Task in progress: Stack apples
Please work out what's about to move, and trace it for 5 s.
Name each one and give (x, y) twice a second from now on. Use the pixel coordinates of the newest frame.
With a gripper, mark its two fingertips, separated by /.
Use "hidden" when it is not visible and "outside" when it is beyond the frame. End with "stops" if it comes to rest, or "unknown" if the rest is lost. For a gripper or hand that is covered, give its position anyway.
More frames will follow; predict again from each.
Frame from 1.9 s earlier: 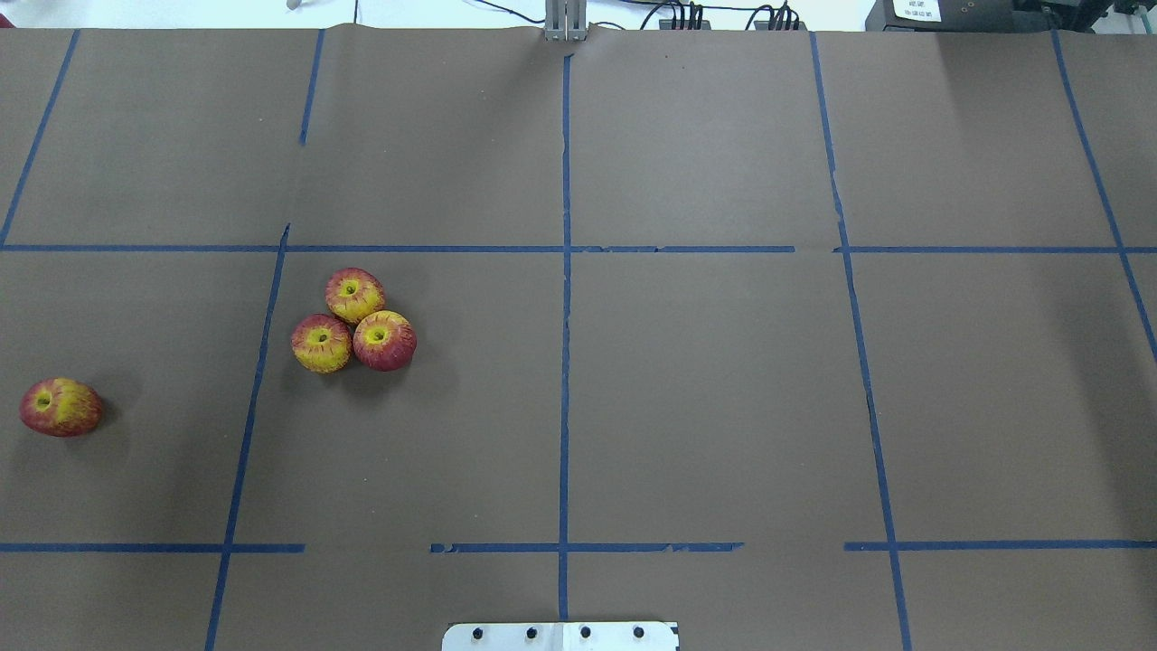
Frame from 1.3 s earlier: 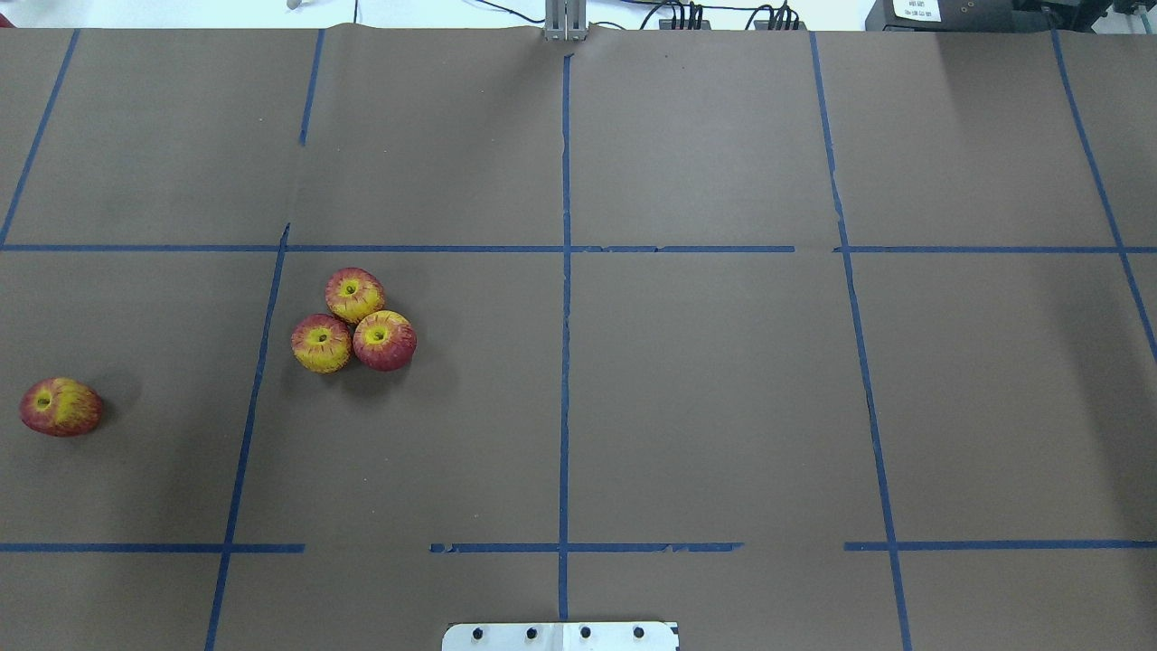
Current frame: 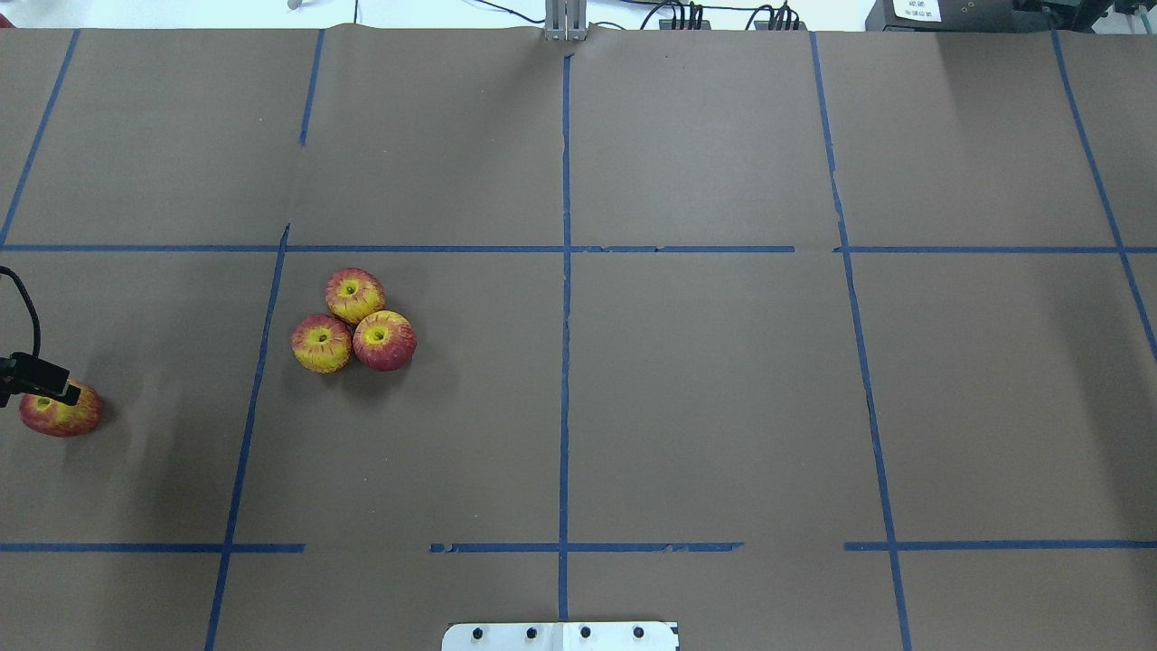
red-yellow apple: (60, 407) (61, 408) (72, 399) (168, 337) (263, 297) (318, 297) (334, 308) (335, 316) stops
robot's left gripper: (6, 392)/(70, 392) (19, 405)/(83, 406) (41, 409)/(89, 410) (109, 359)/(156, 357) (263, 296)/(315, 290) (307, 309)/(359, 303) (312, 321)/(364, 316) (311, 325)/(363, 320) (309, 327)/(363, 322) (295, 323)/(366, 316) (237, 286)/(312, 276)

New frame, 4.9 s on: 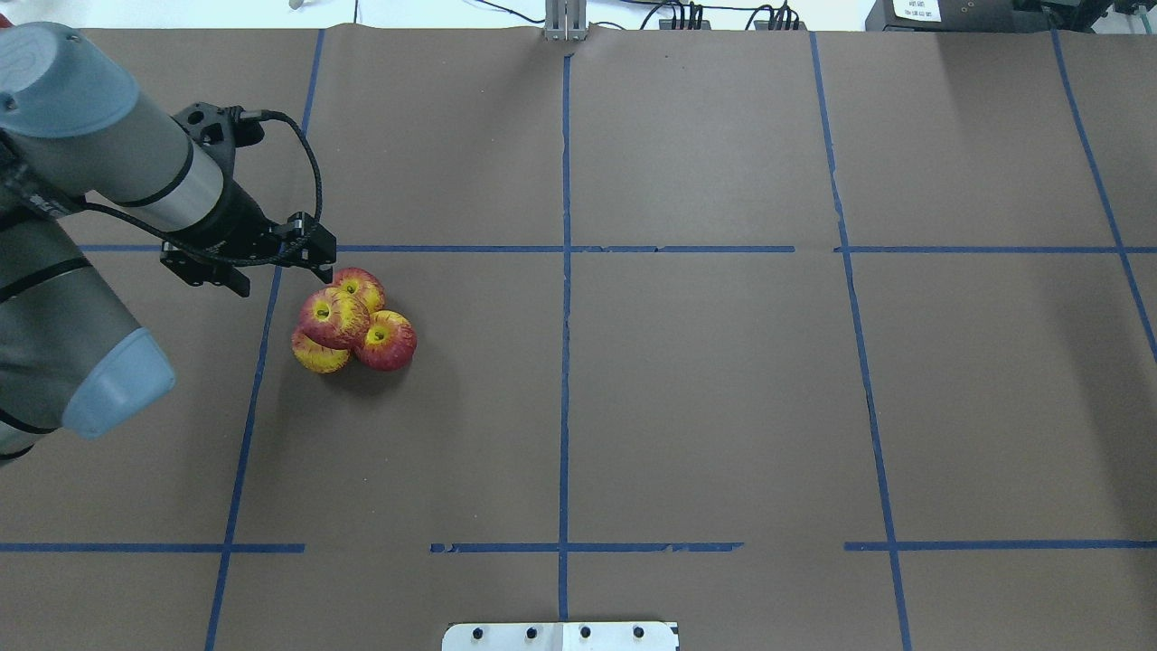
robot's left gripper: (259, 293)/(334, 283) (134, 272)/(211, 274) outside/(6, 263) outside outside outside outside stops

